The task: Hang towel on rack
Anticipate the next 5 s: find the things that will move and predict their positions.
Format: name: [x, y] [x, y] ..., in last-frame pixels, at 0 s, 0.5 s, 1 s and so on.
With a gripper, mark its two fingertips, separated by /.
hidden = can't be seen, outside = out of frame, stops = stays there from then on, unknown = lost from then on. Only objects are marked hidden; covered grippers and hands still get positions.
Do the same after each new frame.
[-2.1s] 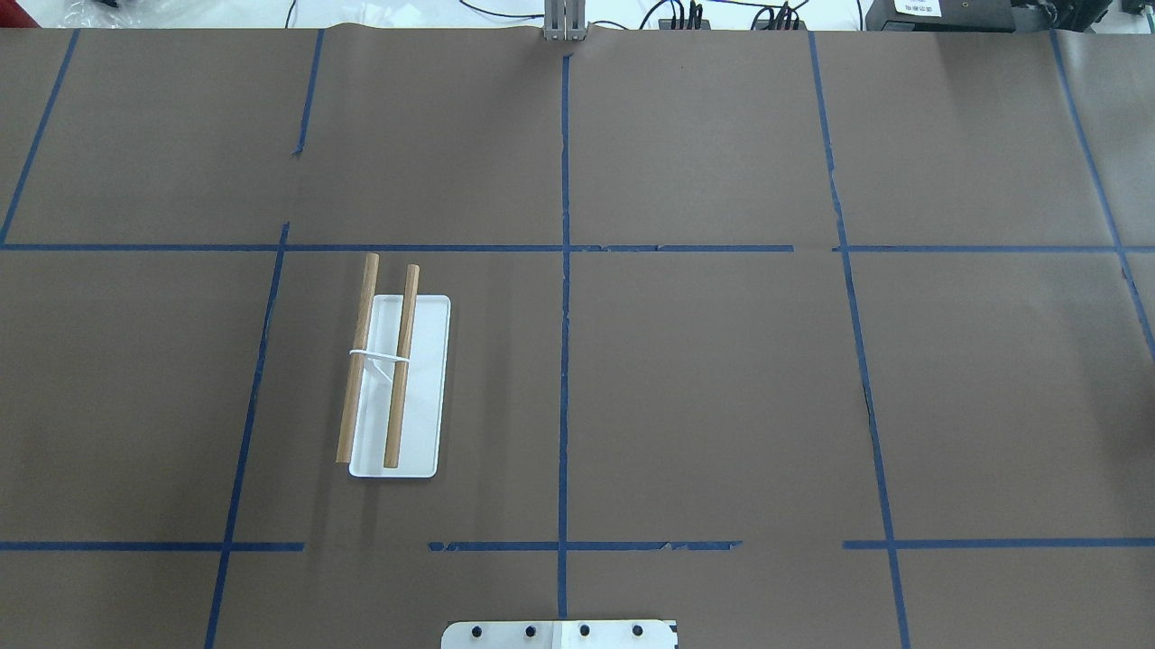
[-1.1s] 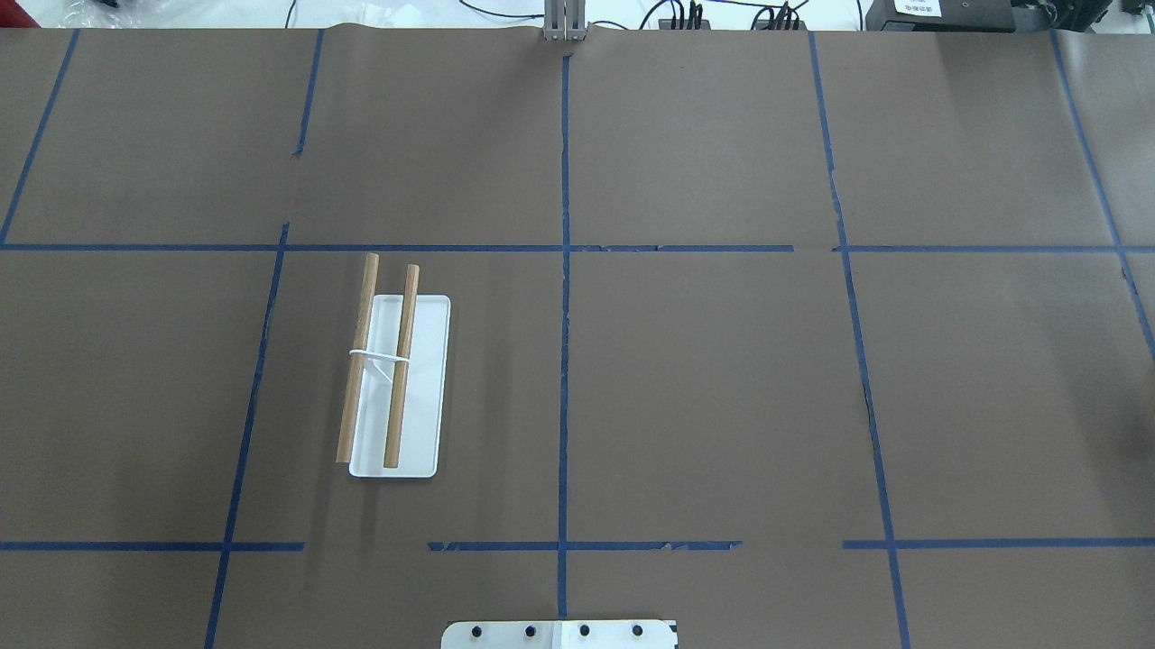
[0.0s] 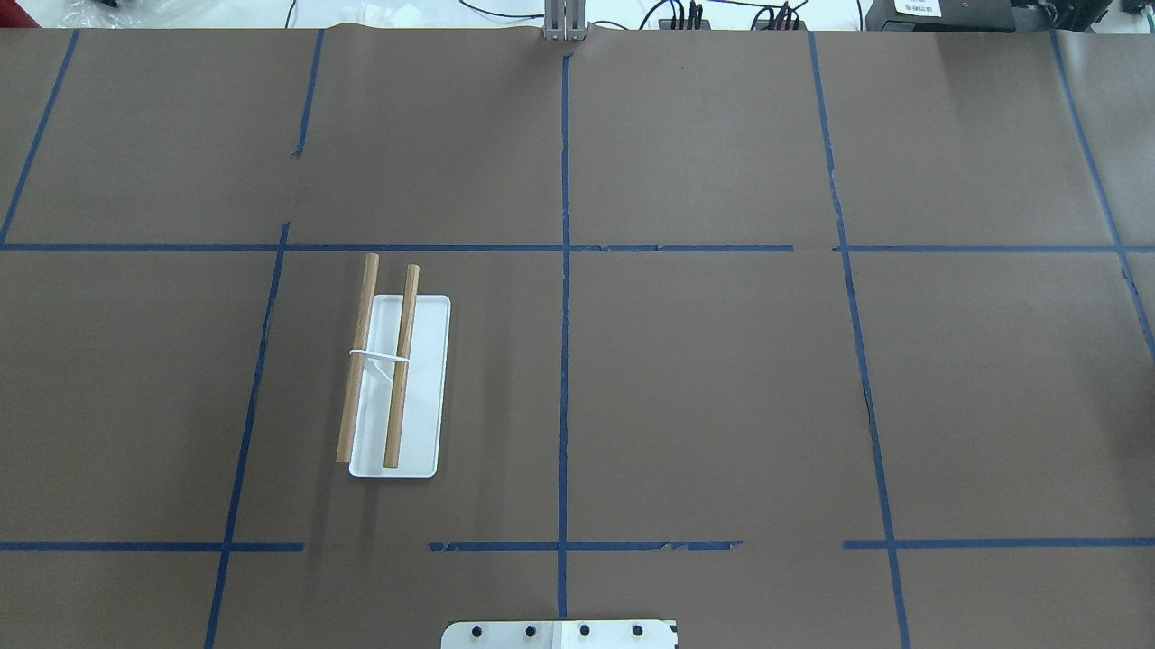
purple towel: hidden hidden hidden [1151, 344] [1124, 298] [1067, 227] [936, 209] [809, 216] [699, 224] [664, 219] [641, 233]
robot's left gripper: outside outside outside outside outside [55, 155]/[111, 152] [279, 184]/[341, 142] [417, 211]/[476, 150] [485, 238]/[535, 167] [510, 241]/[549, 165] [524, 240]/[559, 163]
robot's right gripper: outside outside outside outside outside [1146, 210]/[1148, 209] [1007, 182]/[1009, 181] [860, 192]/[862, 191] [739, 203]/[741, 202] [705, 196]/[707, 195] [670, 224]/[672, 223]

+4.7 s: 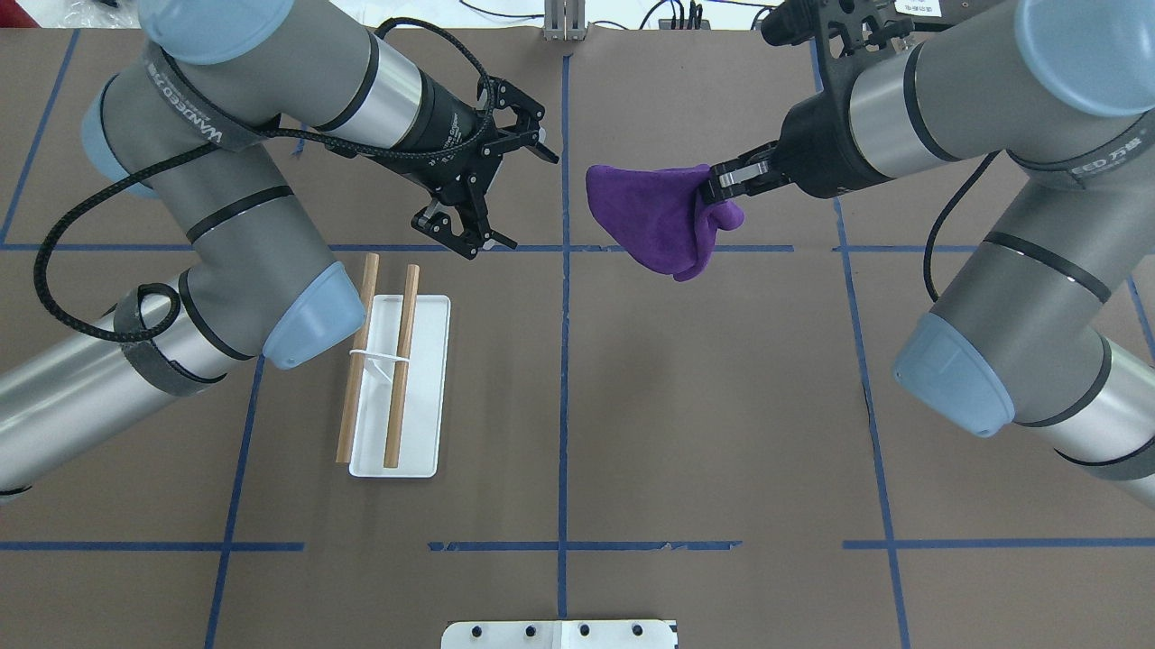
purple towel: [659, 216] [632, 241] [616, 258] [622, 259] [612, 270] [495, 305] [458, 317] [408, 312] [378, 304] [393, 307] [401, 308]
robot's left gripper: [517, 239]/[554, 161] [525, 243]/[561, 166] [535, 243]/[562, 185] [553, 217]/[554, 215] [545, 220]/[546, 218] [492, 244]/[493, 242] [413, 256]/[414, 255] [289, 263]/[290, 261] [227, 274]/[230, 272] [185, 281]/[229, 260] [42, 283]/[115, 289]
robot's right gripper: [694, 202]/[696, 201] [662, 232]/[665, 231] [655, 238]/[657, 237] [654, 238]/[657, 237] [652, 247]/[660, 243] [680, 258]/[742, 240] [737, 232]/[808, 219] [847, 202]/[916, 178] [988, 194]/[1051, 160] [1135, 186]/outside outside

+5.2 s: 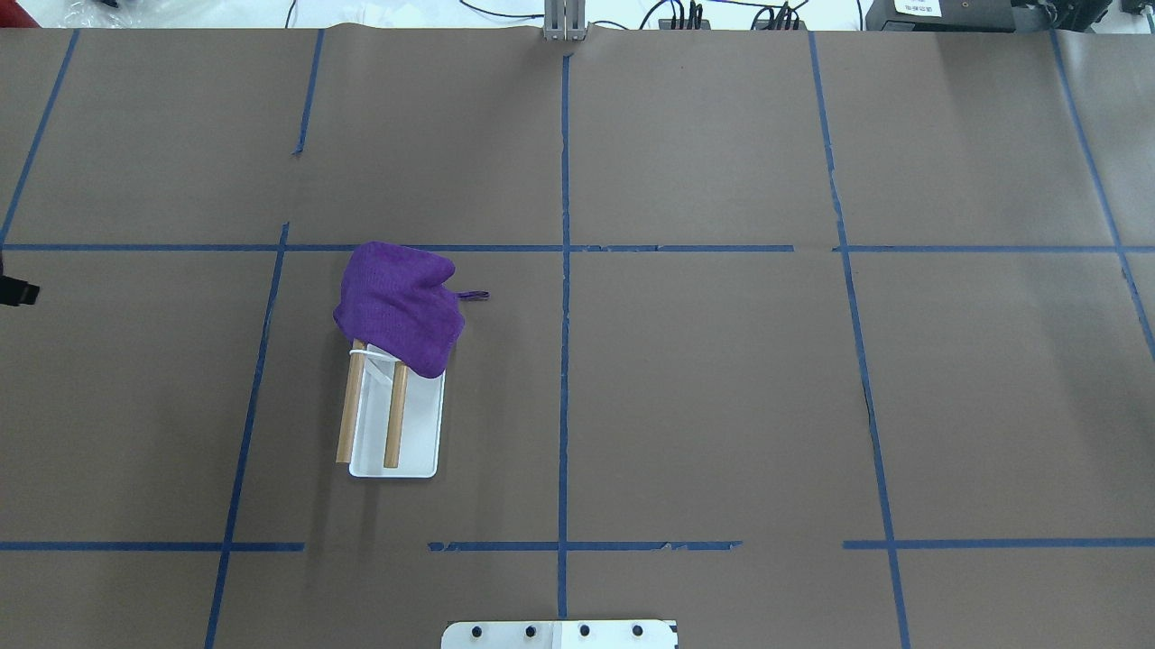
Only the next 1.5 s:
robot's left gripper: outside/[34, 293] outside outside outside

